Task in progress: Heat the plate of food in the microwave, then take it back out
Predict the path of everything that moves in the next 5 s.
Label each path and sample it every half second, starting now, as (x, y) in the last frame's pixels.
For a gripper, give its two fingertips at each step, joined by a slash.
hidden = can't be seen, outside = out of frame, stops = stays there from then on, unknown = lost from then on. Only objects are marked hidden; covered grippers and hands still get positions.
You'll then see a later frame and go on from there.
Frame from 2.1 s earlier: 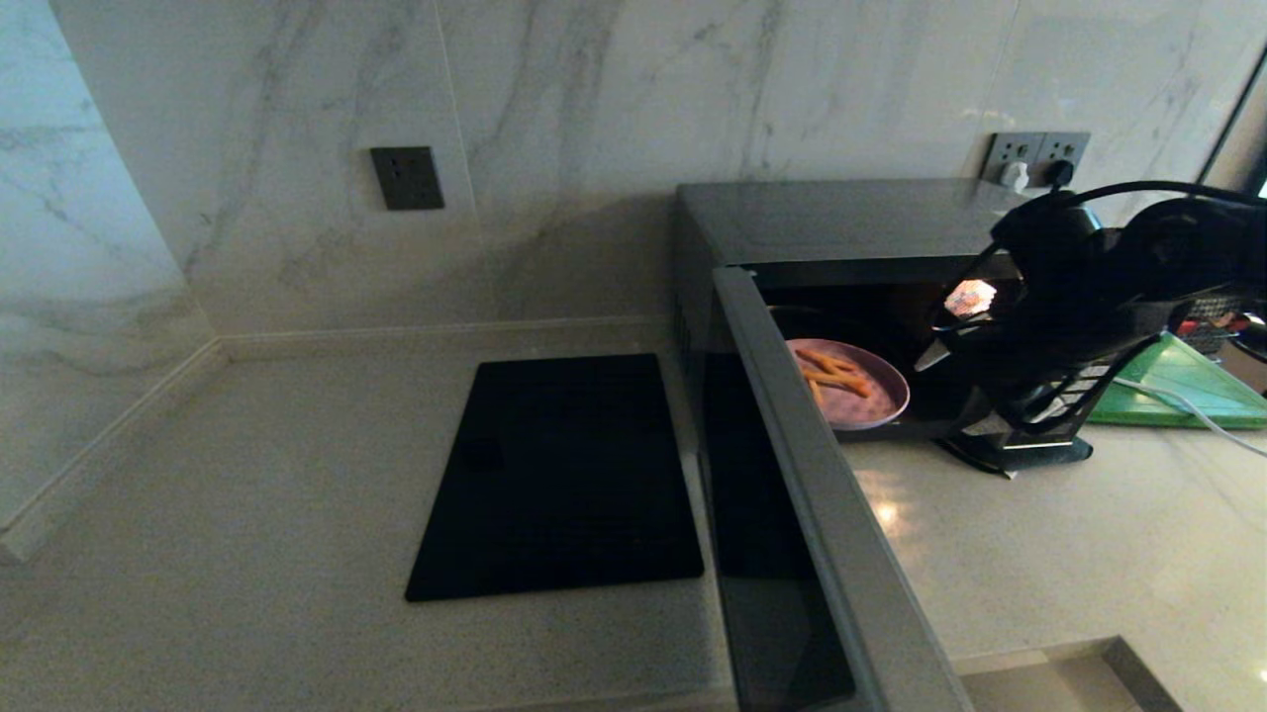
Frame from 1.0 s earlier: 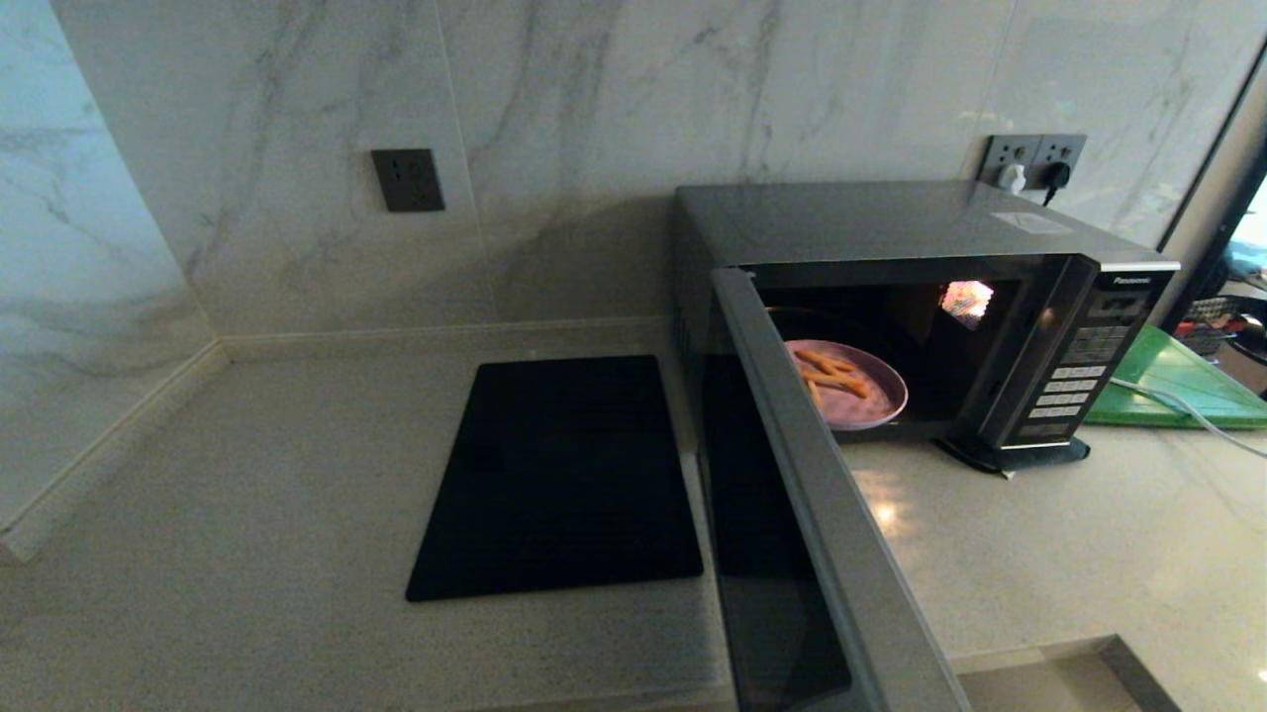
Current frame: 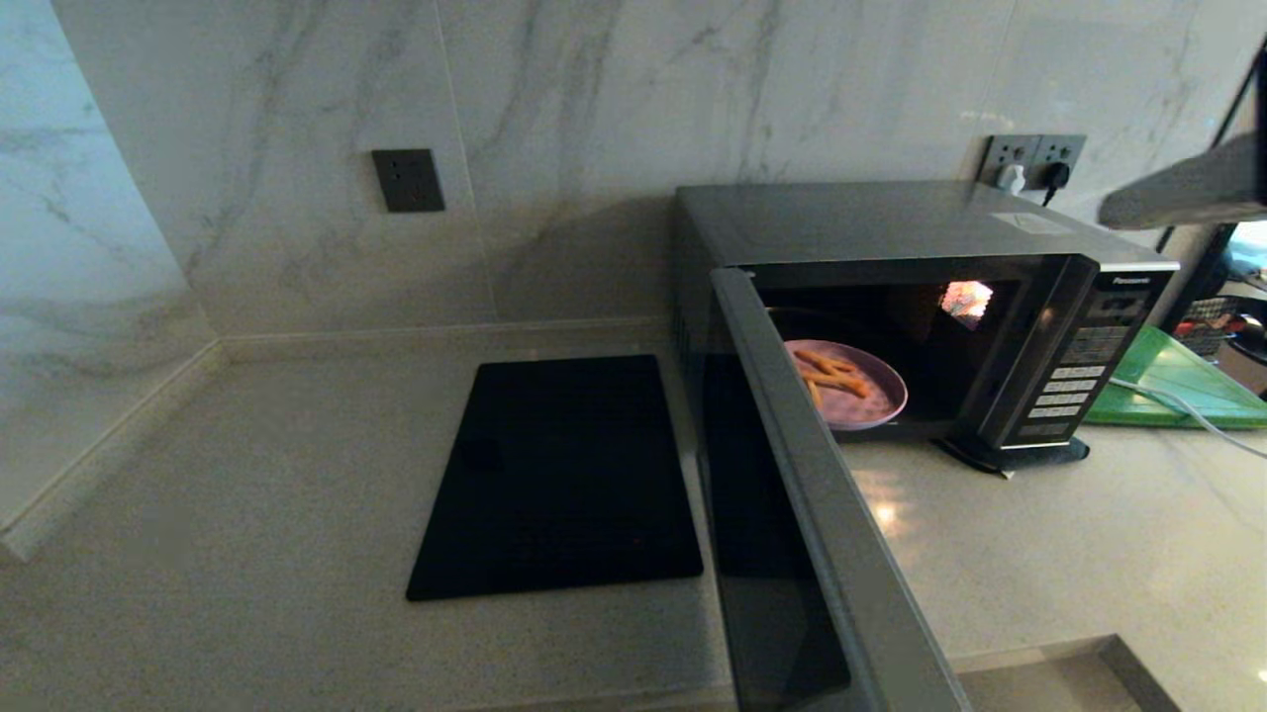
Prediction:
microwave door: (804, 534) (804, 534) (804, 534) (804, 534) (804, 534) (833, 537) (911, 530) (947, 500) (942, 430) (916, 382) (909, 372)
robot's right gripper: (1094, 220)/(1097, 220) (796, 304)/(799, 305) (816, 450)/(819, 450) (805, 511)/(809, 511) (768, 568)/(772, 566) (814, 544)/(818, 543) (903, 492)/(906, 492) (971, 443)/(975, 443) (1084, 413)/(1089, 414) (1094, 362)/(1098, 363) (1060, 338)/(1063, 339)

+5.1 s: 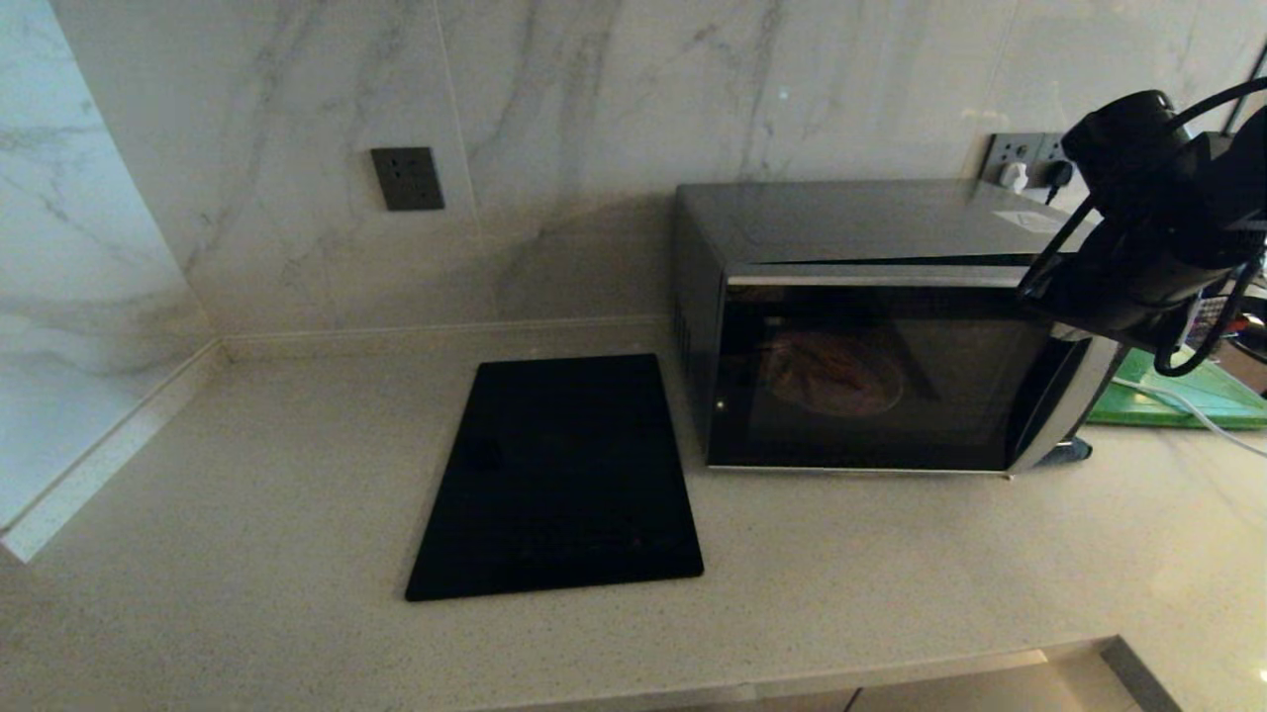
robot's right gripper: (1061, 336)/(1063, 337) (1053, 307)/(1055, 308) (1045, 297)/(1047, 298) (1044, 297)/(1046, 298) (1033, 297)/(1036, 298) (1029, 299)/(1031, 300) (1018, 301)/(1021, 302) (1045, 306)/(1048, 307) outside (1249, 414)/(1249, 417) (1195, 425)/(1195, 427)

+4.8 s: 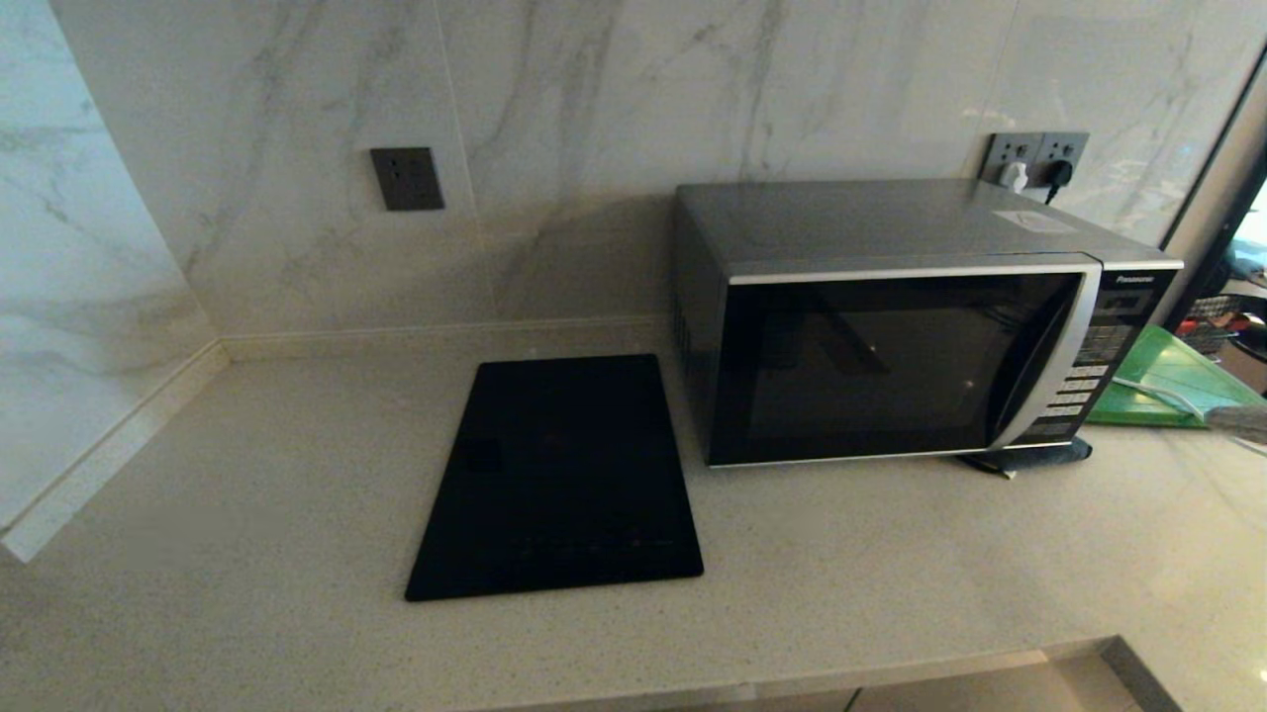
robot's right gripper: (1209, 420)/(1209, 422) (1150, 437)/(1150, 439) (1098, 449)/(1098, 451) (1069, 446)/(1069, 447) (1056, 434)/(1056, 435) (1046, 428)/(1046, 429) (1040, 428)/(1041, 430) (1108, 435)/(1108, 437) outside outside outside

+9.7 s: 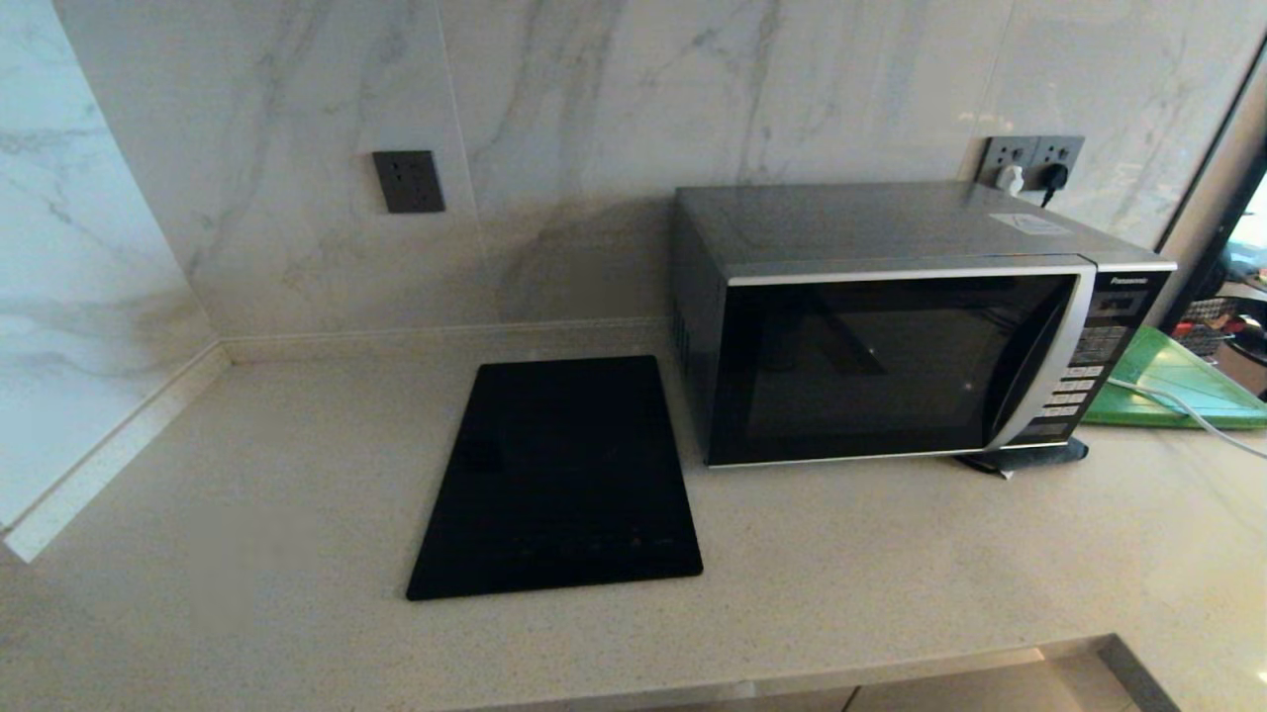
robot's right gripper: outside outside outside outside outside outside outside outside outside outside (1160, 360)/outside

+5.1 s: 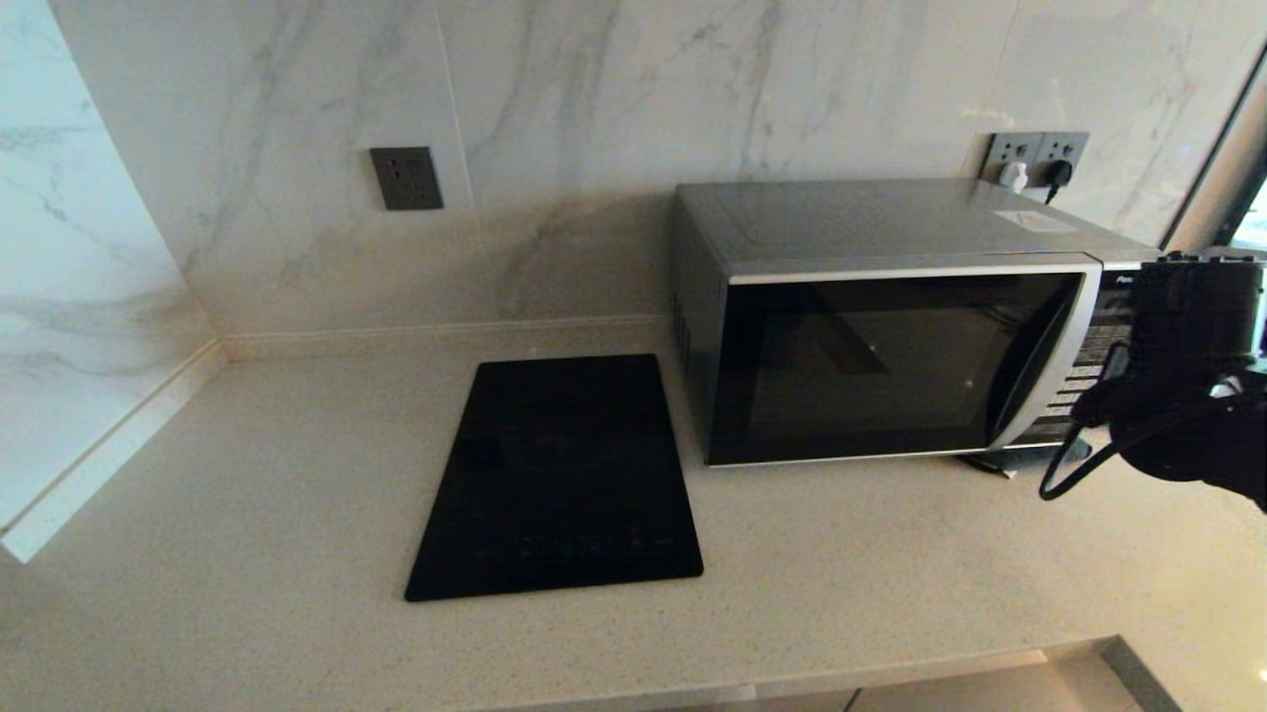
robot's right gripper: (1140, 360)/(1253, 385) (1057, 385)/(1171, 410) (1035, 394)/(1146, 415) (1015, 371)/(1119, 394) (1038, 371)/(1139, 395) (1055, 376)/(1158, 401) (1062, 385)/(1143, 405) (1065, 395)/(1117, 407) (1062, 401)/(1114, 412) (1068, 404)/(1120, 415) (1073, 405)/(1126, 416)

